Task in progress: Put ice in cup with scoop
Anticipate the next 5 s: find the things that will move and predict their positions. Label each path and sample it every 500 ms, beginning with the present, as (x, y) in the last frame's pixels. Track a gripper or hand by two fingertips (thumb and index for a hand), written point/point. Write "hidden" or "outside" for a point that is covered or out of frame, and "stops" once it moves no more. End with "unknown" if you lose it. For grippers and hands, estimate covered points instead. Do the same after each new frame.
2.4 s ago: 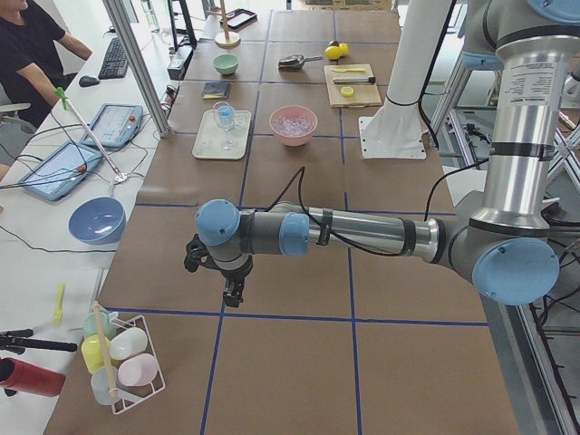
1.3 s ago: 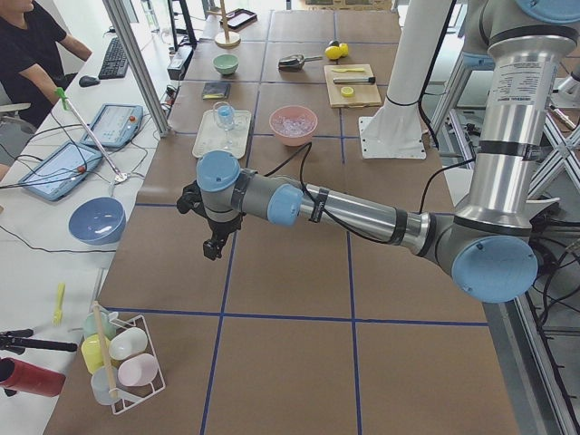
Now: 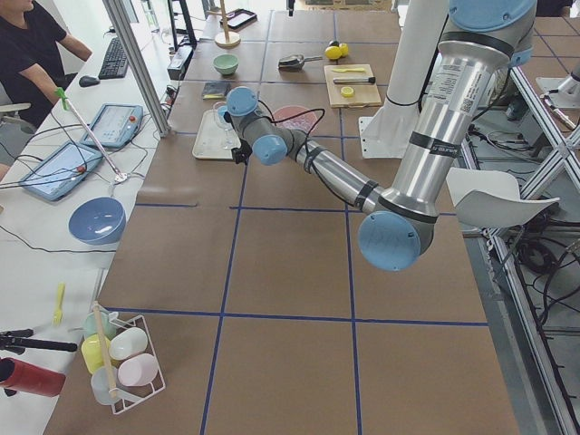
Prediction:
metal scoop: (295, 62) (295, 62) (295, 62) (295, 62) (295, 62) (295, 62) (292, 58) (290, 54) (286, 50) (277, 43) (268, 35)
human hand on the left: (60, 98)/(62, 104) (60, 98)/(62, 104) (60, 98)/(62, 104) (63, 85)/(66, 91) (67, 69)/(71, 74) (71, 53)/(77, 56) (60, 37)/(63, 37) (49, 21)/(49, 17) (40, 9)/(38, 2) stops
robot's left gripper: (246, 163)/(268, 151) (248, 154)/(272, 146) (252, 155)/(275, 148) (257, 157)/(279, 150) (257, 155)/(279, 148) stops
robot's right gripper: (292, 14)/(292, 9) (298, 36)/(300, 30) (304, 51)/(305, 43) (309, 60)/(309, 52) (314, 63)/(313, 54) (315, 64)/(315, 56) (316, 64)/(316, 59) (315, 62)/(315, 60) (307, 51)/(307, 49) (292, 33)/(292, 32) (285, 34)/(284, 33)

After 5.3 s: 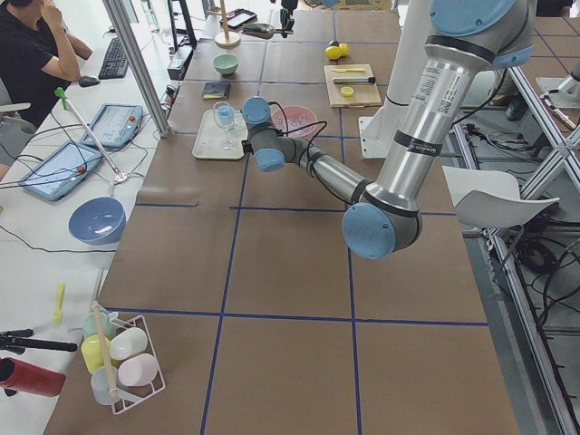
metal scoop: (263, 31) (263, 37) (267, 46) (272, 54) (276, 54) (278, 60) (281, 67) (283, 75) (285, 82) (286, 90) (290, 92)
robot's left gripper: (253, 152)/(276, 146) (256, 150)/(278, 145) (264, 149)/(286, 144) (273, 152)/(294, 148) (280, 152)/(301, 150) (282, 148)/(303, 146) stops
robot's right gripper: (285, 36)/(284, 34) (283, 36)/(280, 33) (284, 40)/(280, 38) (287, 42)/(283, 40) (289, 35)/(285, 34) (294, 45)/(289, 44) (295, 50)/(291, 49) (294, 51)/(289, 50) (293, 54)/(289, 53) (294, 59)/(289, 58) (299, 61)/(295, 61)

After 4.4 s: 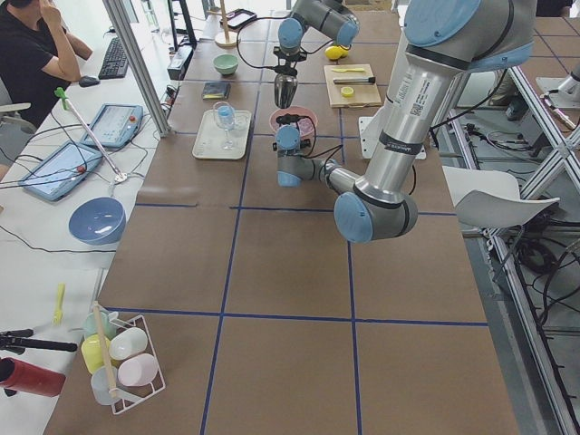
metal scoop: (285, 90) (290, 92) (294, 95) (295, 98) (294, 101) (292, 105) (292, 111) (291, 111) (290, 111) stops
robot's right gripper: (293, 58)/(289, 57) (299, 61)/(294, 61) (300, 59)/(295, 59) (297, 59)/(292, 59) (295, 61)/(291, 61) (294, 68)/(289, 68) (294, 74)/(289, 74) (292, 81)/(288, 81) (290, 86)/(286, 86) stops

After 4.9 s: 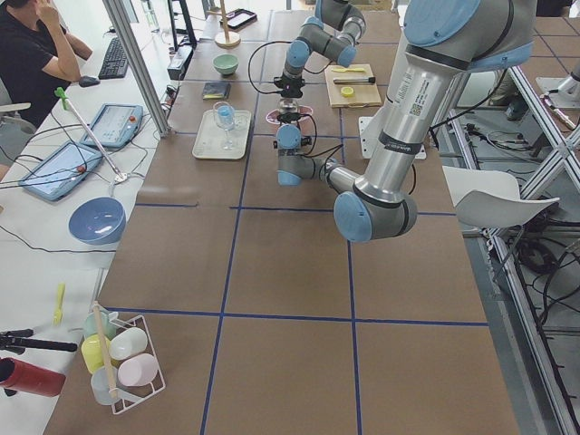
metal scoop: (288, 108) (288, 104) (289, 103) (288, 99) (287, 95) (282, 86) (267, 67) (254, 57) (245, 56) (240, 66) (239, 73)
human hand on the left: (37, 8)/(34, 1) (37, 8)/(34, 1) (36, 8)/(33, 1) (35, 8)/(32, 1) (33, 8)/(30, 1) (31, 8)/(29, 1) (30, 9)/(27, 2) (31, 8)/(28, 1) (36, 8)/(34, 1) (49, 10)/(50, 2) (51, 12)/(53, 4)
robot's left gripper: (283, 145)/(303, 143) (283, 144)/(303, 142) (283, 144)/(303, 142) (283, 144)/(303, 142) (283, 143)/(303, 141) (281, 143)/(301, 141) (269, 151)/(291, 148) (243, 170)/(265, 163) (217, 183)/(240, 173) (215, 190)/(238, 177) (216, 197)/(238, 182)
robot's right gripper: (289, 89)/(285, 89) (289, 87)/(285, 87) (291, 90)/(286, 89) (292, 89)/(287, 89) (292, 87)/(287, 87) (288, 81)/(284, 81) (277, 65)/(272, 64) (270, 56)/(266, 55) (268, 53)/(265, 51) (264, 60)/(261, 58) (265, 64)/(262, 62)

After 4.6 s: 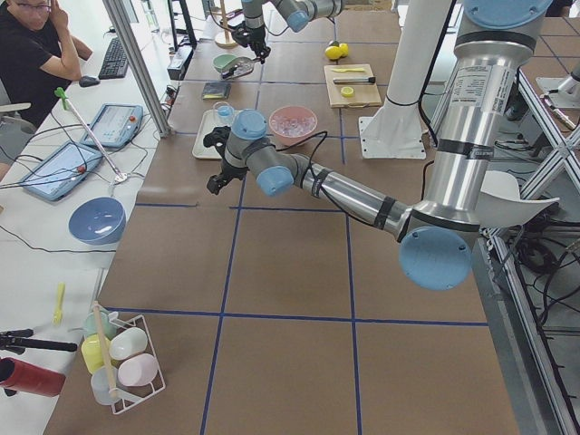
metal scoop: (239, 67) (239, 74) (239, 82) (238, 86) (236, 88) (235, 86) (234, 84) (234, 83) (235, 80) (239, 70) (244, 53)
human hand on the left: (51, 11)/(53, 2) (51, 12)/(53, 4) (51, 14)/(53, 7) (60, 31)/(63, 27) (74, 62)/(82, 60) stops
human hand on the right: outside outside outside outside (59, 28)/(63, 23) (57, 19)/(58, 14) (54, 11)/(53, 4) (53, 7)/(51, 1) (55, 7)/(52, 1) stops
robot's left gripper: (216, 192)/(238, 179) (216, 197)/(238, 183) (214, 204)/(236, 188) (216, 209)/(237, 192) (216, 209)/(237, 193) (216, 213)/(237, 196) (216, 214)/(236, 197) (215, 214)/(236, 197) (215, 214)/(236, 197) (215, 212)/(236, 195) (214, 209)/(235, 192)
robot's right gripper: (264, 61)/(261, 59) (266, 65)/(263, 63) (263, 72)/(261, 69) (261, 74)/(258, 72) (258, 70)/(255, 68) (257, 63)/(254, 61) (256, 60)/(252, 58) (254, 58)/(250, 56) (254, 55)/(250, 53) (258, 50)/(254, 48) (262, 36)/(258, 34)

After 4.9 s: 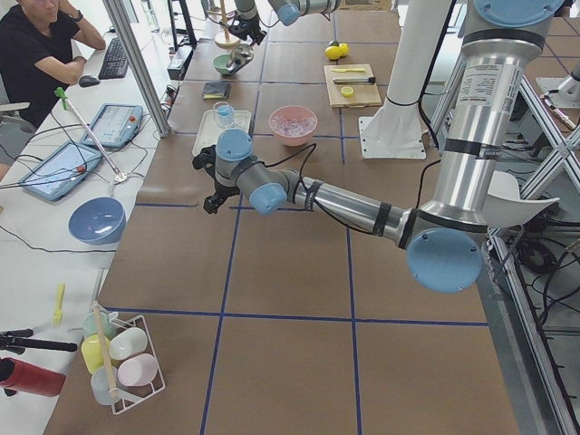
metal scoop: (241, 56) (251, 45) (261, 34) (270, 33) (278, 40) (287, 47) (291, 56) (293, 64) stops
robot's left gripper: (214, 210)/(235, 193) (214, 204)/(235, 188) (212, 198)/(234, 183) (211, 196)/(233, 180) (208, 191)/(231, 176) (208, 191)/(230, 176) (207, 190)/(229, 175) (206, 189)/(229, 174) (206, 190)/(228, 175) (206, 190)/(228, 175) (207, 196)/(229, 180)
robot's right gripper: (261, 39)/(257, 38) (267, 26)/(264, 24) (279, 23)/(277, 21) (295, 28)/(294, 26) (301, 35)/(300, 33) (308, 49)/(308, 47) (315, 59)/(314, 57) (315, 68)/(315, 66) (314, 70)/(314, 64) (303, 60)/(303, 51) (291, 37)/(291, 30)

